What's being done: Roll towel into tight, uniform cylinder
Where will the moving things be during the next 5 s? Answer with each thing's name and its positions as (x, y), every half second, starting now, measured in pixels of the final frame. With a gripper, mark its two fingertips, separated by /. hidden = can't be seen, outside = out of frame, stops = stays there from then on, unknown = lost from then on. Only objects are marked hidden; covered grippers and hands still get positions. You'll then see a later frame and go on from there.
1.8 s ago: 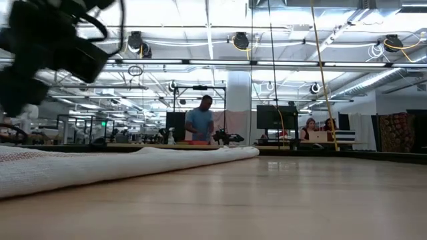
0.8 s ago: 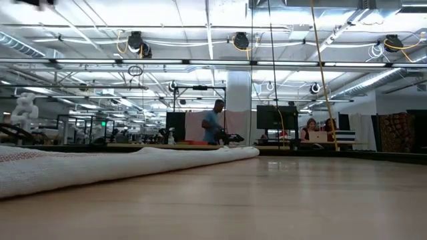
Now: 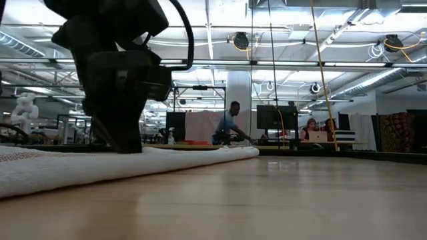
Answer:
white towel with red stripes: (100, 165) (103, 167) (106, 169) (107, 169) (107, 169) (107, 169) (109, 169) (151, 165) stops
robot's left gripper: (139, 165)/(139, 164) (191, 179)/(192, 178) (224, 140)/(225, 139) (185, 102)/(186, 100) (156, 91)/(157, 89) (163, 119)/(164, 117) (164, 118)/(165, 117) (165, 116)/(166, 115) (163, 75)/(163, 73) (149, 72)/(149, 71) (108, 73)/(98, 55)
robot's right gripper: outside outside outside (285, 29)/(291, 32) (263, 78)/(267, 80) (250, 124)/(253, 125) (257, 158)/(257, 158) (259, 145)/(259, 145) (257, 61)/(257, 61) outside (303, 2)/(302, 6)

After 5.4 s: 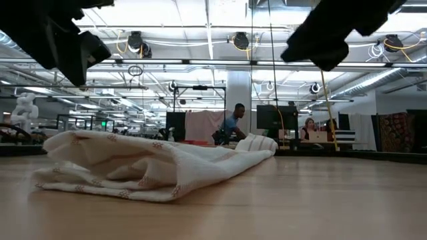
white towel with red stripes: (151, 165) (151, 165) (151, 165) (151, 165) (151, 165) (151, 166) (151, 166) (152, 167) (162, 168) (175, 169) (174, 169)
robot's left gripper: (80, 84)/(52, 67) (104, 75)/(73, 68) (64, 59)/outside (21, 84)/outside (83, 129)/outside (82, 137)/outside (96, 135)/(11, 190) (99, 148)/(30, 189) (99, 173)/(69, 186) (106, 172)/(102, 174) (113, 163)/(107, 164)
robot's right gripper: (287, 45)/(281, 58) (253, 41)/(251, 55) (211, 67)/(212, 76) (131, 14)/(160, 42) (142, 102)/(172, 97) (205, 71)/(207, 75) (266, 105)/(247, 95) (250, 103)/(238, 95) (211, 77)/(214, 80) (237, 184)/(221, 140) (210, 172)/(193, 125)

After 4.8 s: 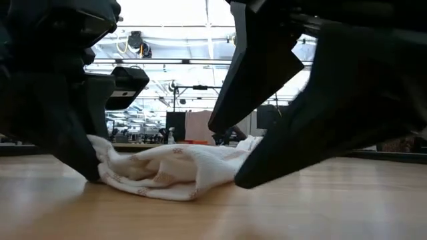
white towel with red stripes: (175, 169) (172, 169) (170, 167) (169, 164) (151, 156) (128, 135) (160, 103) (150, 87) (177, 130) (185, 142) (194, 154)
robot's left gripper: (107, 170)/(102, 172) (113, 164)/(108, 165) (123, 156)/(119, 156) (119, 156)/(114, 156) (82, 147)/(75, 146) outside (49, 102)/(38, 94) outside (59, 91)/(48, 82) (80, 145)/(72, 139) (108, 150)/(102, 145)
robot's right gripper: (233, 175)/(212, 129) (202, 205)/(184, 146) (194, 212)/(184, 160) (178, 206)/(177, 191) (187, 169)/(187, 169) (145, 147)/(145, 147) outside outside outside (336, 63)/(336, 63) (310, 128)/(308, 130)

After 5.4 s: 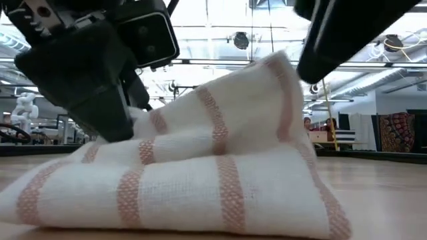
white towel with red stripes: (200, 163) (214, 142) (215, 134) (208, 122) (204, 120) (201, 120) (194, 121) (190, 122) stops
robot's left gripper: (128, 144)/(123, 139) (144, 107)/(139, 100) (142, 104)/(137, 96) (83, 77)/outside (77, 101)/outside (101, 78)/outside (95, 130)/outside (116, 140)/outside (144, 117)/(2, 89) (96, 119)/outside (167, 95)/(113, 102)
robot's right gripper: (341, 59)/(315, 80) (279, 111)/(277, 106) (269, 102)/(269, 103) (301, 121)/(301, 121) (294, 122)/(294, 122) (288, 126)/(288, 126) (253, 123)/(253, 123) (249, 122)/(249, 122) (246, 121)/(246, 121) (246, 121)/(246, 121) (242, 117)/(242, 117)

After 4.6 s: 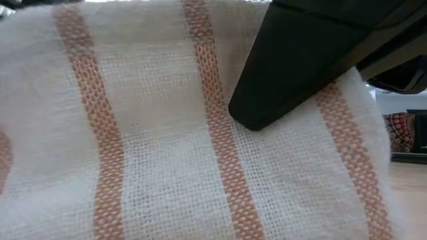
white towel with red stripes: (190, 125) (187, 123) (173, 123) (173, 123) (163, 122) (172, 119) (177, 117) (166, 117) (162, 117) (155, 117) (146, 121)
robot's left gripper: (93, 74)/outside (180, 97)/(139, 103) (180, 105)/(133, 103) (141, 146)/(75, 132) outside outside outside (74, 184)/outside (111, 132)/outside (111, 71)/outside (128, 77)/outside
robot's right gripper: (246, 121)/(246, 121) (242, 117)/(242, 117) (230, 109)/(230, 109) (231, 110)/(231, 110) (235, 110)/(235, 110) (231, 96)/(231, 96) (247, 87)/(247, 87) (235, 95)/(235, 95) (235, 95)/(235, 95) (232, 95)/(232, 95) (218, 100)/(218, 100)

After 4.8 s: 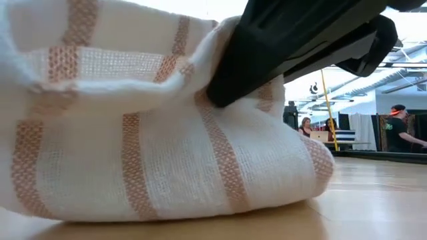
white towel with red stripes: (147, 119) (145, 125) (199, 139) (206, 110) (208, 86) (196, 82) (148, 93) (83, 123) (81, 134) (85, 131) (101, 126)
robot's left gripper: (117, 54)/outside (138, 90)/(25, 72) (161, 108)/(160, 109) (195, 28)/(195, 29) outside outside outside outside outside outside outside
robot's right gripper: (220, 99)/(220, 99) (212, 100)/(212, 100) (209, 94)/(209, 94) (226, 42)/(226, 42) outside outside outside (84, 4)/(84, 4) (92, 50)/(92, 50) (135, 83)/(135, 83) outside

